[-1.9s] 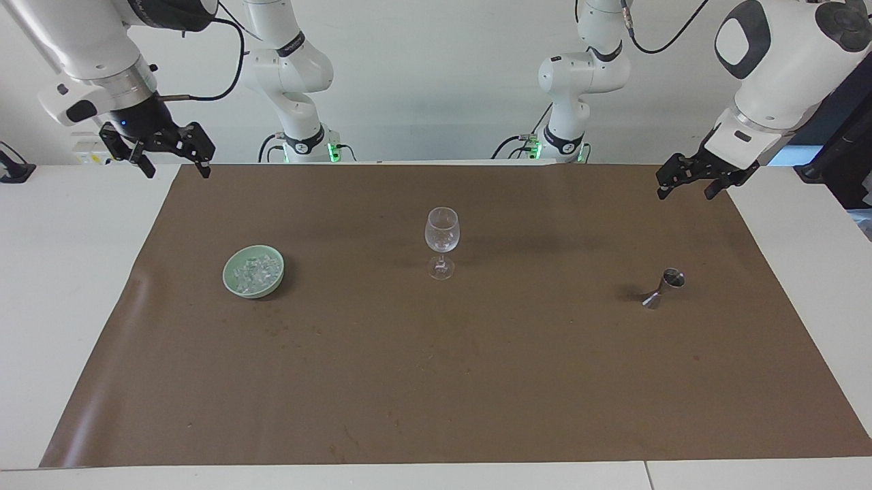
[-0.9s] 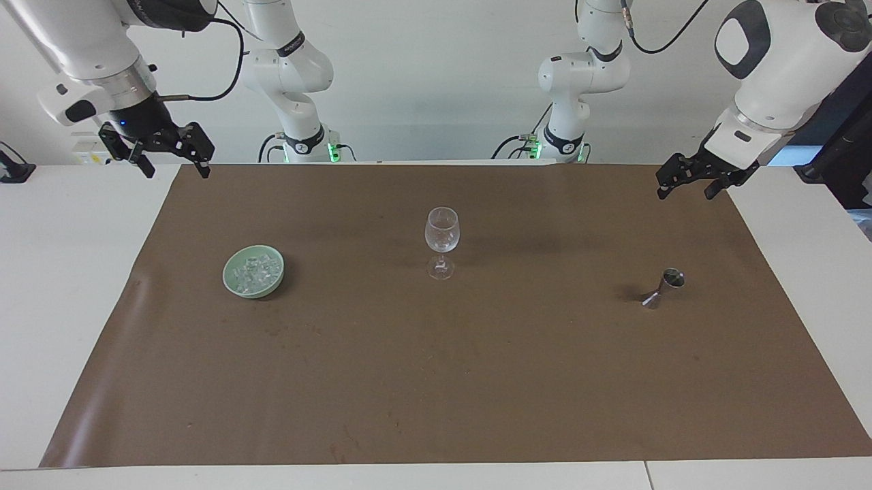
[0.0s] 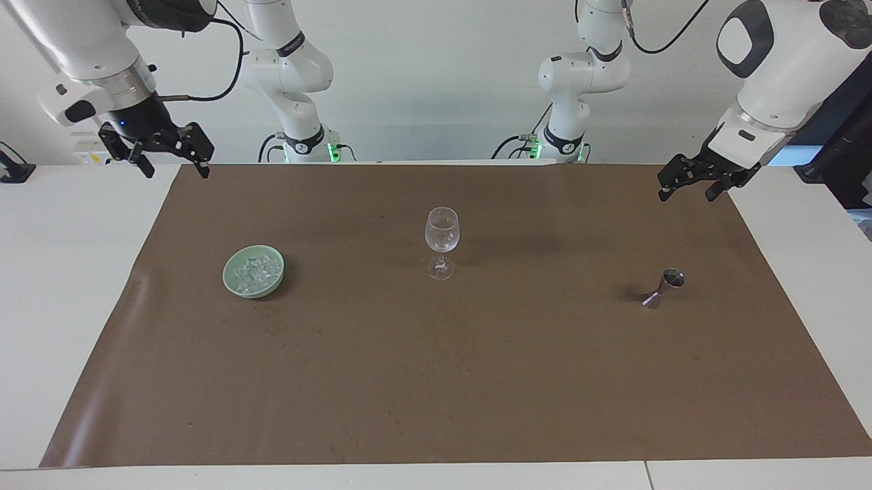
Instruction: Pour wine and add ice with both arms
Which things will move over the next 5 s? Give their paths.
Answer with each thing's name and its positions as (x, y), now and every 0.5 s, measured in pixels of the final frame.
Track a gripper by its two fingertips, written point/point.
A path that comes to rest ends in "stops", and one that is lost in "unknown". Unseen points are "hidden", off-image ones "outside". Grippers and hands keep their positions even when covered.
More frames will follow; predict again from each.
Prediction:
robot's left gripper: (665, 197)/(708, 197) (674, 215)/(703, 202) (699, 262)/(703, 234) (714, 304)/(704, 271) (716, 315)/(699, 281) (692, 309)/(675, 277) (682, 308)/(663, 276) (671, 307)/(650, 275) stops

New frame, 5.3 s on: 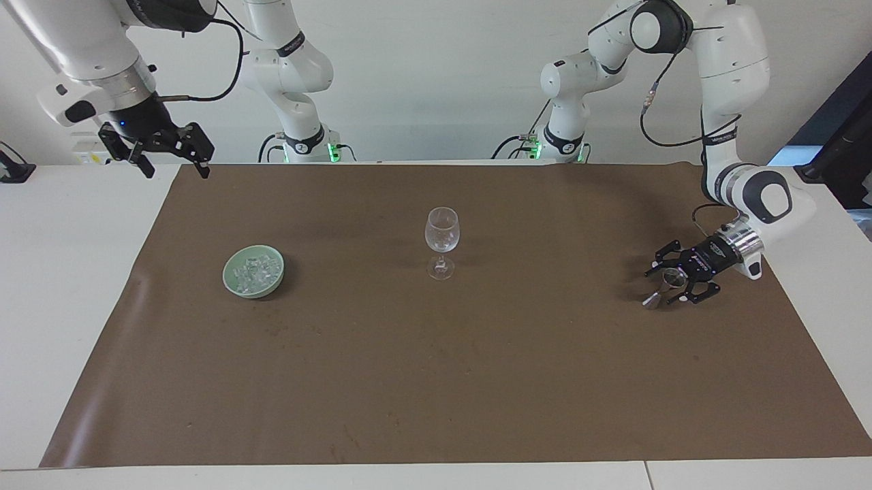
steel jigger: (662, 287) (659, 286) (662, 263) (626, 233) (562, 211) (507, 206) (488, 209) (481, 214) stops
robot's left gripper: (669, 303)/(648, 277) (658, 295)/(652, 288) (659, 275)/(653, 268) (623, 242)/(618, 235) (559, 220)/(558, 212) (500, 217)/(499, 209) (481, 218)/(481, 210) (482, 227)/(481, 220) stops

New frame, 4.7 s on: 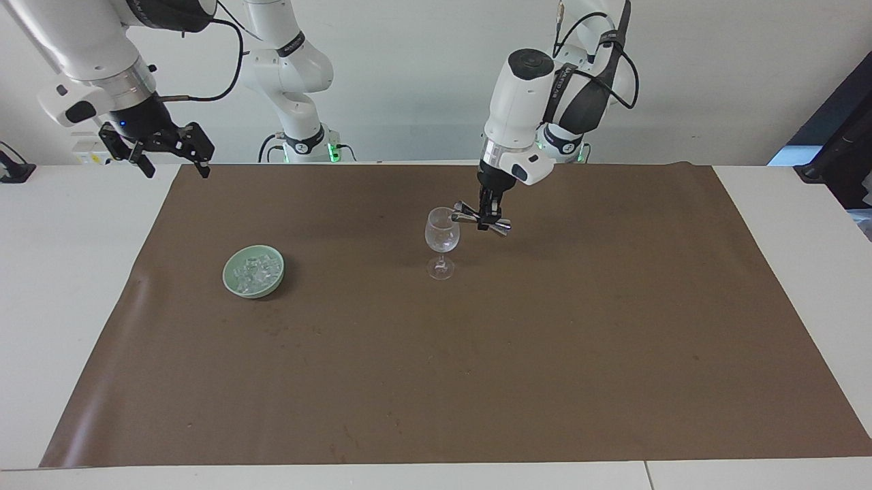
steel jigger: (481, 219) (477, 216) (476, 215) (478, 214) (486, 215) (512, 219) (560, 229) (603, 241) (627, 255) (646, 272) (655, 283)
robot's left gripper: (482, 228)/(482, 222) (479, 225)/(479, 219) (478, 223)/(479, 218) (478, 222)/(479, 217) (482, 224)/(482, 218) (504, 225)/(503, 218) (561, 242)/(558, 234) (607, 250)/(604, 242) (622, 265)/(618, 258) (644, 283)/(639, 276) (653, 294)/(648, 286)
robot's right gripper: (153, 174)/(204, 174) (153, 171)/(203, 172) (159, 173)/(210, 173) (164, 188)/(216, 186) (180, 191)/(229, 187) (192, 206)/(239, 201) (208, 229)/(253, 222) (217, 259)/(260, 250) (241, 267)/(276, 257) (238, 268)/(270, 256) (243, 275)/(271, 264)

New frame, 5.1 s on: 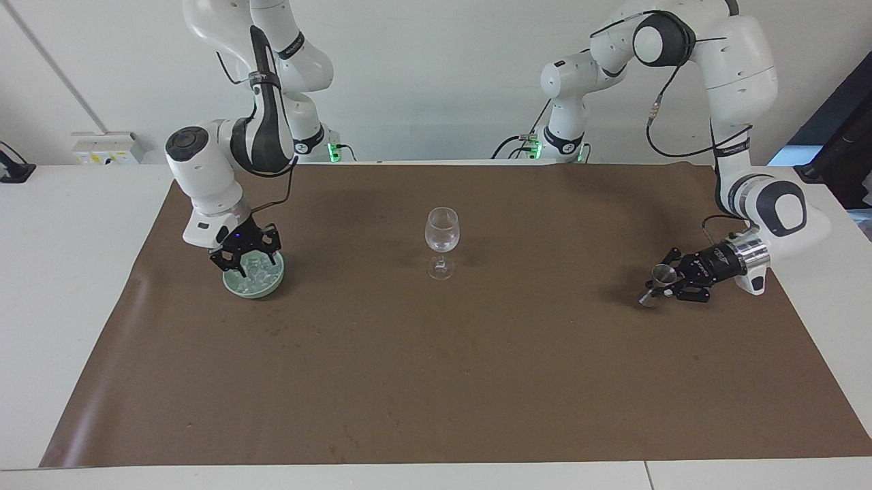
robot's left gripper: (653, 294)/(648, 287) (642, 292)/(637, 285) (644, 294)/(635, 280) (665, 300)/(644, 269) (663, 299)/(651, 269) (693, 308)/(684, 278) (700, 302)/(702, 275) (671, 264)/(697, 248) (688, 234)/(726, 228) (697, 218)/(738, 216) (661, 196)/(705, 195)

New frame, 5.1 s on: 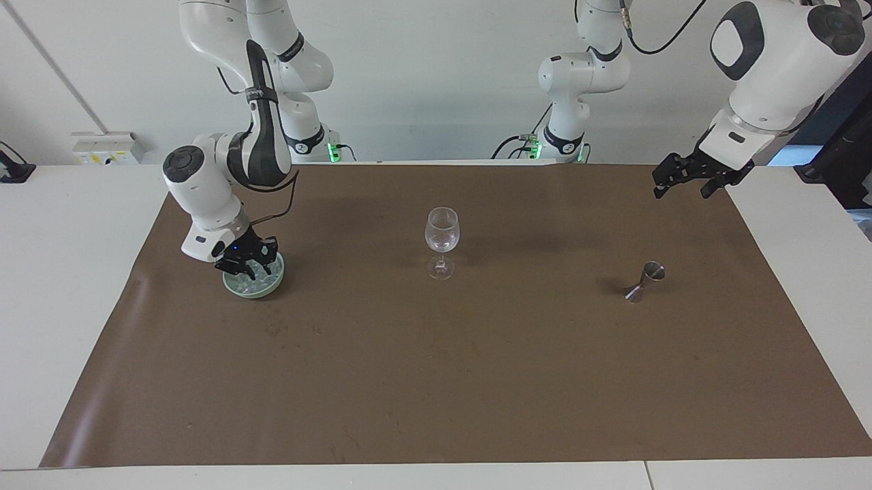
clear ice cube: (260, 275) (260, 275) (258, 274) (253, 258) (303, 233) (378, 209) (436, 206) (440, 211) (441, 213) (441, 225) (441, 240)
robot's right gripper: (254, 278)/(268, 273) (254, 278)/(268, 273) (252, 279)/(265, 274) (242, 261)/(256, 256) (292, 234)/(308, 231) (372, 209)/(387, 208) (431, 207)/(445, 205) stops

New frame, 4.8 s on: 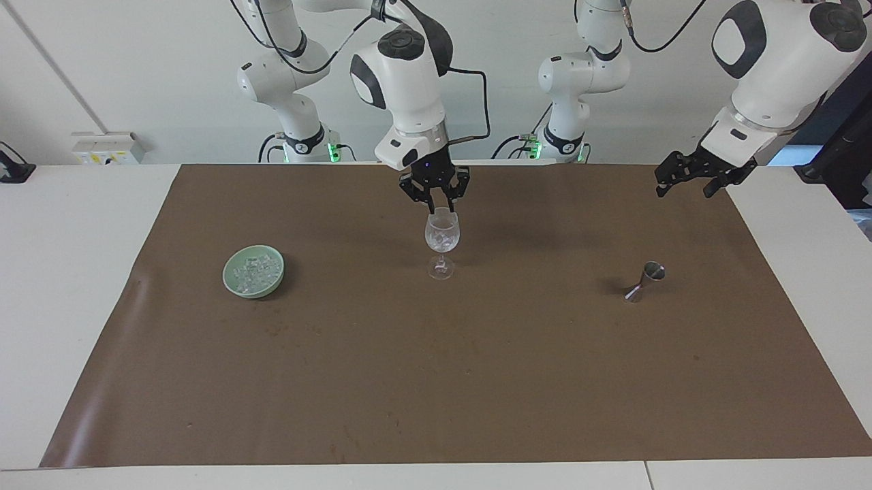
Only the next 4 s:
robot's right gripper: (434, 212)/(452, 210) (408, 204)/(432, 203) (272, 198)/(319, 200) (173, 193)/(220, 196) (158, 163)/(207, 165) stops

